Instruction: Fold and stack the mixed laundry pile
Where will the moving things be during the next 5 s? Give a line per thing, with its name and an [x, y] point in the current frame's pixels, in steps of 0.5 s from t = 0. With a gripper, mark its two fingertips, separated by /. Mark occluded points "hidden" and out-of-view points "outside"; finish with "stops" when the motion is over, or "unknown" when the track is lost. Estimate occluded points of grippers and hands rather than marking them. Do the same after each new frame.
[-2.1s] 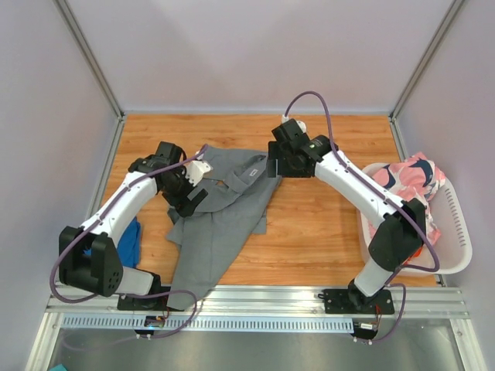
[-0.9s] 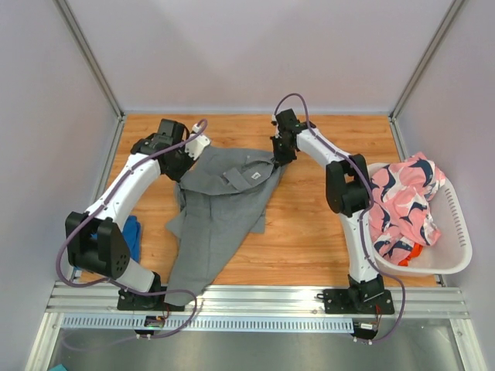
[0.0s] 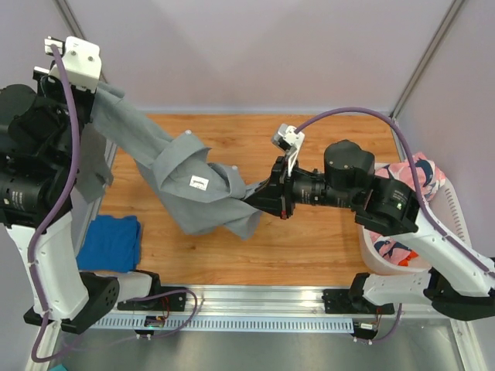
grey long-sleeved shirt: [169, 169] [225, 197] [232, 205] [233, 202] [236, 200] [258, 185] [263, 183] [263, 182] [263, 182] [263, 182] [263, 172]
robot's left gripper: [76, 71]/[76, 71] [176, 89]/[183, 94] [201, 140]/[216, 157] [175, 222]/[187, 239] [185, 215]/[193, 226] [187, 162]/[198, 175] [185, 165]/[196, 182] [189, 196]/[202, 212] [192, 208]/[203, 225] [190, 202]/[198, 213] [177, 186]/[177, 186]
robot's right gripper: [244, 199]/[244, 199] [269, 167]/[272, 167] [294, 178]/[308, 182] [296, 172]/[310, 173] [291, 170]/[298, 169] [325, 182]/[325, 182] [320, 174]/[334, 179] [324, 218]/[337, 225] [319, 223]/[330, 229] [323, 224]/[323, 224] [322, 186]/[322, 186]

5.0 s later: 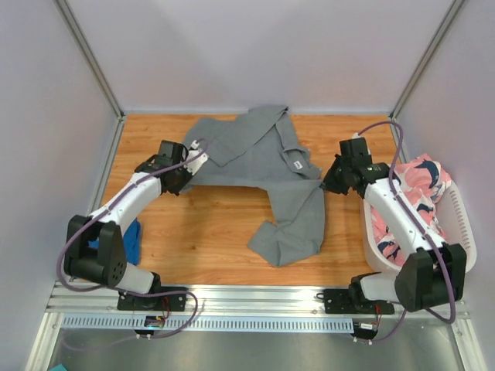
grey long-sleeved shirt: [263, 172] [263, 173] [260, 175] [260, 175] [260, 175] [259, 173] [241, 181] [217, 171] [193, 147] [194, 151] [195, 152]
robot's left gripper: [177, 186]/[177, 186] [181, 181]/[192, 193] [178, 218]/[188, 230] [181, 212]/[192, 221] [183, 215]/[183, 215] [132, 149]/[132, 149] [124, 161]/[124, 161] [128, 77]/[128, 77] [133, 119]/[133, 119] [145, 164]/[145, 164] [139, 172]/[139, 172]
robot's right gripper: [322, 186]/[322, 186] [322, 189]/[322, 189] [321, 193]/[321, 193] [321, 195]/[321, 195] [322, 195]/[322, 195] [340, 134]/[340, 134] [324, 132]/[324, 132] [336, 64]/[336, 64] [349, 99]/[349, 99] [255, 170]/[269, 172] [225, 192]/[230, 192]

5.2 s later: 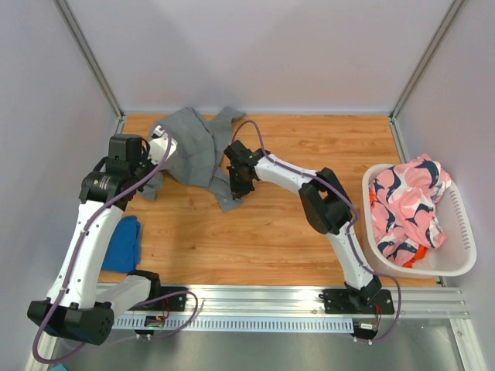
grey long-sleeved shirt: [195, 153] [214, 174] [230, 192] [230, 192] [232, 182] [250, 168] [275, 187] [250, 155] [251, 75] [253, 120] [255, 165]
robot's left gripper: [139, 172]/[139, 172] [158, 194]/[158, 194] [160, 203]/[160, 203] [158, 202]/[158, 202] [148, 194]/[148, 194] [112, 110]/[112, 110] [125, 175]/[125, 175] [141, 107]/[141, 107] [113, 49]/[113, 49] [140, 127]/[140, 127] [168, 212]/[172, 222]
robot's right gripper: [236, 198]/[236, 198] [278, 243]/[295, 241] [254, 198]/[266, 198] [254, 197]/[265, 198] [260, 184]/[260, 184] [323, 73]/[323, 73] [340, 137]/[340, 137] [288, 73]/[288, 73] [335, 4]/[335, 4] [326, 93]/[326, 93] [317, 174]/[317, 174]

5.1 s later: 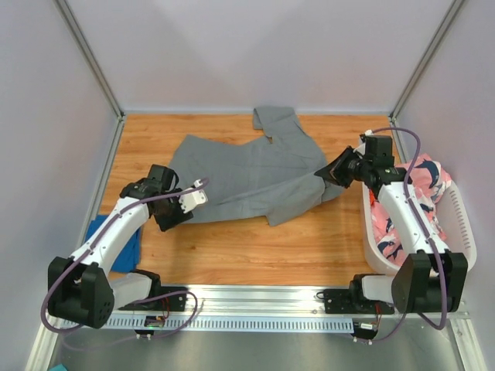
grey long-sleeved shirt: [255, 172] [255, 172] [251, 162] [247, 150] [244, 161] [241, 166] [240, 167] [240, 167] [240, 167] [241, 168] [250, 187]
robot's left gripper: [169, 214]/[174, 227] [168, 234]/[173, 248] [159, 217]/[159, 217] [125, 133]/[125, 133] [142, 213]/[142, 213] [156, 221]/[156, 221] [159, 218]/[159, 218] [159, 218]/[159, 218] [158, 220]/[158, 220] [158, 218]/[158, 218] [155, 208]/[155, 208]
robot's right gripper: [316, 173]/[316, 173] [314, 164]/[314, 164] [315, 157]/[315, 157] [313, 135]/[313, 135] [312, 160]/[312, 160] [294, 144]/[299, 150] [299, 152]/[314, 157] [300, 193]/[307, 195] [292, 193]/[299, 195] [293, 201]/[293, 201] [296, 195]/[296, 195]

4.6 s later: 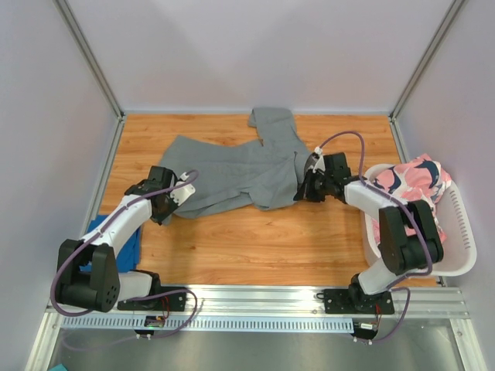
grey long-sleeved shirt: [241, 168] [253, 192] [261, 172] [248, 104] [259, 145] [257, 188] [256, 195] [255, 190] [253, 185] stops
robot's left gripper: [157, 218]/[157, 218] [154, 205]/[154, 205] [151, 177]/[151, 177] [119, 60]/[119, 60] [143, 154]/[143, 154] [159, 217]/[160, 217] [163, 229]/[163, 230] [165, 192]/[166, 193] [154, 167]/[160, 173] [162, 201]/[171, 205] [162, 214]/[162, 214]
robot's right gripper: [294, 198]/[294, 198] [296, 195]/[296, 195] [297, 145]/[297, 145] [355, 18]/[355, 18] [343, 123]/[343, 123] [327, 211]/[327, 211] [318, 221]/[318, 221] [315, 178]/[315, 178] [309, 166]/[309, 166] [303, 164]/[303, 164] [309, 170]/[309, 170]

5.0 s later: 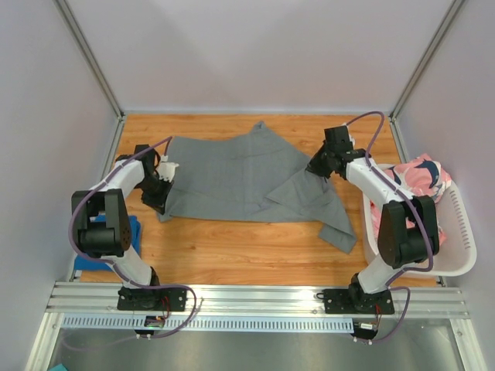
robot's left gripper: [164, 213]/[164, 213] [149, 222]/[155, 224] [152, 190]/[163, 193] [164, 194]/[171, 196] [163, 194]/[171, 197] [169, 198]/[169, 198] [157, 189]/[157, 189] [155, 195]/[155, 195] [144, 194]/[155, 196] [157, 224]/[167, 232] [155, 212]/[162, 224]
robot's right gripper: [309, 169]/[309, 169] [309, 172]/[309, 172] [307, 168]/[307, 168] [307, 168]/[307, 168] [307, 169]/[307, 169] [307, 170]/[307, 170] [310, 165]/[310, 165] [303, 158]/[303, 158] [294, 162]/[311, 166] [319, 213]/[332, 218] [326, 227]/[341, 233]

